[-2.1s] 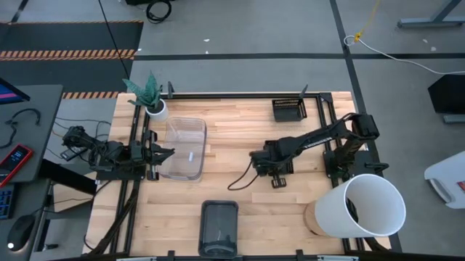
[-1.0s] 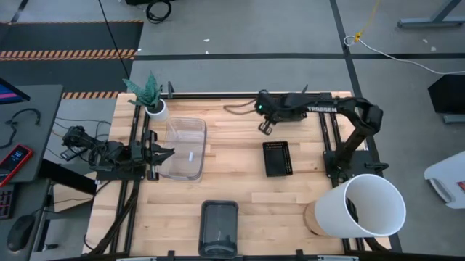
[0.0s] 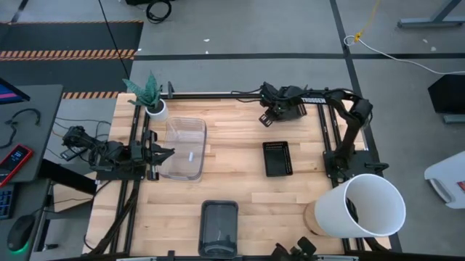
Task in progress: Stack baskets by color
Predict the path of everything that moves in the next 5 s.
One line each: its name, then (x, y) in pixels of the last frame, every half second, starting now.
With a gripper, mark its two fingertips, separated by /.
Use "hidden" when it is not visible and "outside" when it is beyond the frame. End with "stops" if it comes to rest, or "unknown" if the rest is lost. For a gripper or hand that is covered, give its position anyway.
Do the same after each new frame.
black slotted plastic basket: (289, 109) (286, 106) (284, 113) (278, 142) (277, 158) stops
robot's right gripper: (270, 116)/(273, 113) (275, 119)/(275, 119) (276, 129)/(276, 129) (277, 166)/(277, 166) (281, 178)/(281, 178) (282, 179)/(282, 175) (280, 173)/(280, 169) (278, 175)/(278, 170) (279, 177)/(279, 171) (275, 172)/(275, 165) (283, 161)/(283, 154)

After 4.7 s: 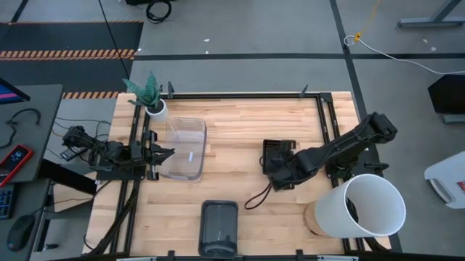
robot's right gripper: (279, 167)/(279, 159) (285, 161)/(286, 155) (286, 166)/(286, 160) (291, 164)/(291, 158) stops

